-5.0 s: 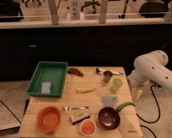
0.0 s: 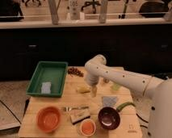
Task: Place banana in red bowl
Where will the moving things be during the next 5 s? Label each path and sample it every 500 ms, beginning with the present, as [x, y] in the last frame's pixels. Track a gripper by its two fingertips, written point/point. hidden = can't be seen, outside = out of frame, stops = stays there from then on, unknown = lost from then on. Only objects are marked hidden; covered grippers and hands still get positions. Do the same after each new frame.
yellow banana: [86, 90] [86, 91] [86, 91] [86, 92] [86, 93] [87, 93] stops
robot's right gripper: [93, 97]/[86, 83] [92, 99]/[84, 85] [91, 98]/[85, 87] [88, 96]/[86, 91] [88, 92]/[87, 91] [88, 93]/[87, 92] [89, 97]/[86, 92] [90, 98]/[86, 92] [95, 101]/[88, 86] stops

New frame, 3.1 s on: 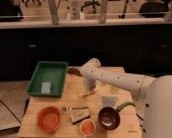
yellow banana: [87, 94] [87, 94] [87, 94] [87, 94] [87, 94] [85, 95] [83, 97] [81, 98] [80, 99] [78, 100] [76, 102]
robot's right gripper: [90, 98]/[86, 93] [91, 99]/[87, 91] [95, 101]/[88, 86] [95, 100]/[88, 85] [94, 100]/[87, 86] [90, 97]/[86, 90] [88, 93]/[87, 93] [88, 92]/[87, 92] [88, 90]/[87, 90] [88, 91]/[87, 90] [86, 92]/[85, 92]

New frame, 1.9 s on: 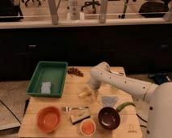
yellow banana: [87, 94] [85, 95] [84, 96] [82, 98] [80, 99] [78, 100] [76, 101] [75, 103] [73, 104] [71, 105] [69, 106]
robot's right gripper: [94, 100]/[87, 86] [91, 97]/[86, 89] [88, 94]/[87, 93] [88, 93]/[87, 92] [88, 90]/[87, 89] [88, 91]/[87, 90] [86, 92]/[86, 91] [85, 94]/[84, 93] [81, 96]/[80, 95] [77, 98]/[76, 98] [72, 102]/[71, 101]

